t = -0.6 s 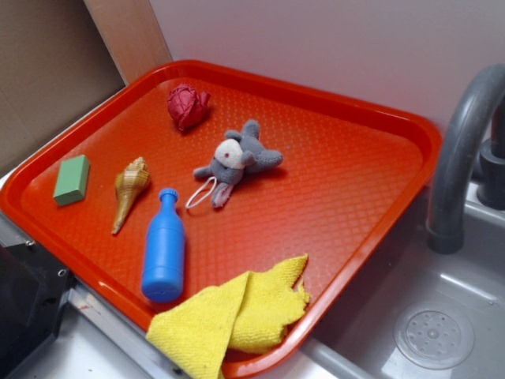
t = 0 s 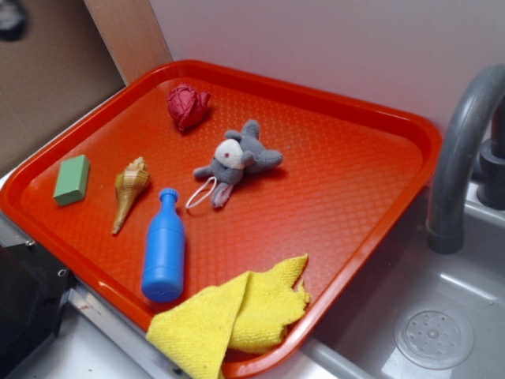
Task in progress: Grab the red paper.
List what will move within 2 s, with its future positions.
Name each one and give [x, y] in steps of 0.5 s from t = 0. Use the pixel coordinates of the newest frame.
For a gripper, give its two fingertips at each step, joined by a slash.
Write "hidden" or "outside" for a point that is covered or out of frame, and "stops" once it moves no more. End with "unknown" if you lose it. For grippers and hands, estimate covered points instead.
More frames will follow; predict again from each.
robot's right gripper: outside/[15, 31] [82, 31]/[142, 29] [147, 68]/[201, 72] [167, 101]/[216, 108] [191, 117]/[225, 121]

